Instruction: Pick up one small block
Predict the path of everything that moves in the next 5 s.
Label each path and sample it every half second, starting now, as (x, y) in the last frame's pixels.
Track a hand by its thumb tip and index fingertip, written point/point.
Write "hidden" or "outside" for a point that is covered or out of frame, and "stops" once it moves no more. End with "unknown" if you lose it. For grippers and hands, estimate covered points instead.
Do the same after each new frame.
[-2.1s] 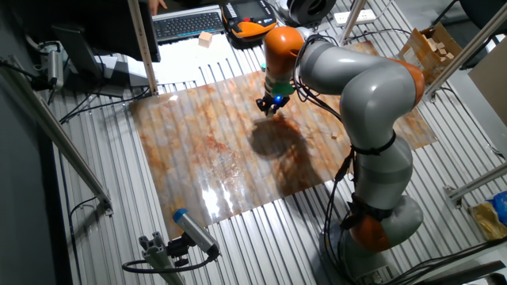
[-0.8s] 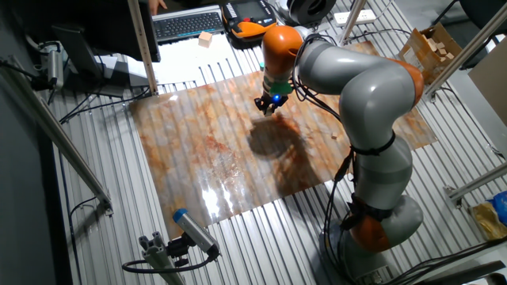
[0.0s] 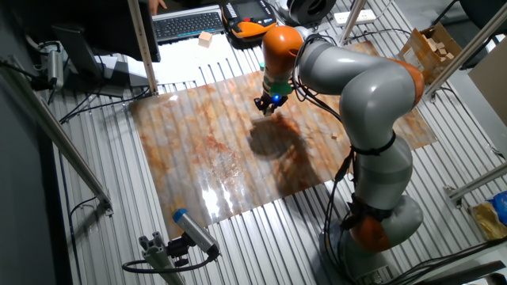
human hand: (166, 8)/(155, 14) (166, 8)/(155, 14) (166, 8)/(155, 14) (166, 8)/(155, 14) (166, 8)/(155, 14) (174, 5)/(167, 11) (182, 3)/(179, 8) (186, 3)/(183, 8) (188, 3)/(185, 8) (192, 2)/(189, 9) (200, 3)/(198, 12)

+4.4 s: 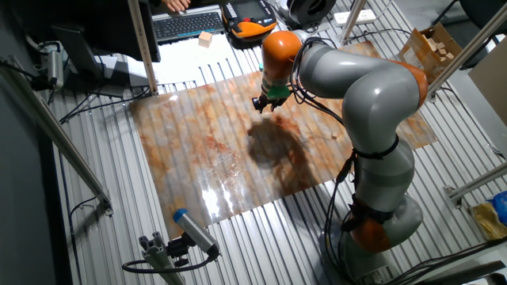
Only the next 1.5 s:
human hand: (190, 2)/(188, 9) (199, 3)/(196, 11) (205, 5)/(202, 16) (207, 6)/(205, 18)

